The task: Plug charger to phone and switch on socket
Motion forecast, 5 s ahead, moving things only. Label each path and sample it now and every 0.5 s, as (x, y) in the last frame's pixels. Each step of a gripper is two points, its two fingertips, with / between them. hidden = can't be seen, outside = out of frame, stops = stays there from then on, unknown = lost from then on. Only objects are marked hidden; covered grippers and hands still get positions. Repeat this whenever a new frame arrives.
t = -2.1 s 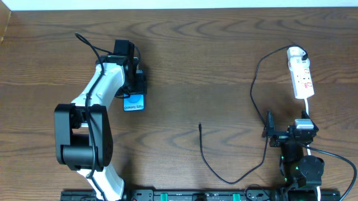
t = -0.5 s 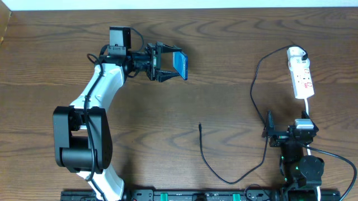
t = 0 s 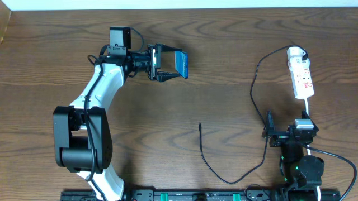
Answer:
blue Galaxy phone: (181, 64) (178, 63) (178, 63) (178, 63) (178, 63) (178, 63) (178, 63) (178, 63) (177, 63) (176, 61) (175, 60)
robot's left gripper: (180, 71)/(181, 51) (178, 70)/(178, 50) (178, 70)/(178, 50) (178, 70)/(178, 50) (178, 70)/(178, 50) (178, 70)/(178, 50) (178, 70)/(178, 50) (177, 70)/(177, 50) (176, 69)/(177, 50) (175, 68)/(177, 50) (173, 67)/(176, 50)

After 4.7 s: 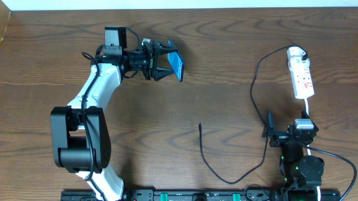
blue Galaxy phone: (176, 61) (174, 60) (171, 57) (169, 54) (168, 53) (173, 54) (178, 55) (181, 56) (182, 56) (185, 56) (188, 54)
robot's left gripper: (174, 67)/(176, 50) (172, 67)/(175, 50) (168, 63)/(171, 47) (166, 61)/(170, 45) (164, 59)/(167, 43) (170, 60)/(174, 44) (173, 61)/(178, 45) (177, 62)/(182, 47) (177, 63)/(183, 47) (180, 64)/(186, 48) (182, 64)/(187, 48)
robot's right gripper: (269, 111)/(301, 111) (273, 106)/(307, 106) (275, 93)/(309, 93) (250, 38)/(275, 32) (222, 29)/(238, 23) (191, 51)/(206, 49) (180, 62)/(195, 59) (180, 64)/(194, 61) (179, 65)/(193, 62) (177, 67)/(191, 62) (182, 65)/(188, 63)

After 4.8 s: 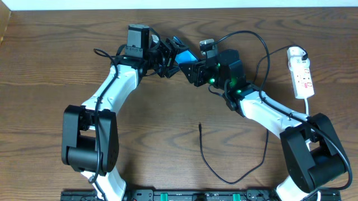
blue Galaxy phone: (186, 56) (192, 51) (197, 46) (213, 35) (201, 24) (190, 29) (187, 31) (183, 33) (176, 34) (160, 36) (143, 42)
robot's left gripper: (181, 64)/(187, 48) (181, 64)/(187, 48) (181, 64)/(188, 43) (176, 45)/(181, 26) (173, 31)/(177, 13) (172, 28)/(176, 10) (174, 24)/(177, 13) (175, 19)/(175, 18) (175, 20)/(175, 19) (148, 20)/(148, 19) (144, 27)/(144, 26)
robot's right gripper: (180, 65)/(189, 63) (188, 62)/(188, 62) (188, 58)/(188, 58) (220, 41)/(220, 41) (205, 31)/(205, 31) (191, 38)/(191, 38) (185, 40)/(185, 40) (185, 40)/(185, 40) (188, 28)/(183, 48) (211, 24)/(207, 41) (197, 52)/(203, 68)

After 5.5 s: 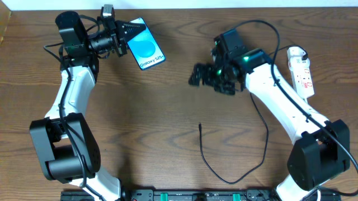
black charger cable: (261, 117) (261, 117) (261, 117) (261, 117) (261, 117) (261, 117) (261, 117) (261, 117) (260, 116) (260, 114) (257, 109)
robot's right gripper: (191, 83)/(215, 90) (193, 117)/(220, 117) (192, 134)/(218, 134) (191, 133)/(216, 132) (194, 131)/(216, 130) (196, 134)/(213, 132) (198, 136)/(209, 135) (198, 134)/(206, 134) (201, 134)/(203, 134) (202, 133)/(202, 133) (201, 105)/(201, 105)

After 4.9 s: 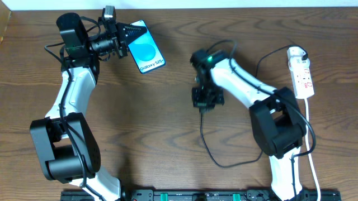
black charger cable: (258, 111) (254, 102) (252, 99) (251, 100) (248, 99) (246, 98) stops
robot's left gripper: (145, 30)/(145, 29) (145, 30)/(145, 29) (145, 30)/(145, 29) (145, 30)/(145, 29) (144, 25)/(144, 24) (146, 23)/(146, 23) (146, 24)/(146, 24) (153, 26)/(153, 26) stops
robot's right gripper: (202, 111)/(202, 111) (202, 72)/(202, 72) (203, 64)/(203, 64) (192, 74)/(192, 74) (188, 71)/(188, 71) (169, 85)/(169, 85) (166, 87)/(166, 87) stops

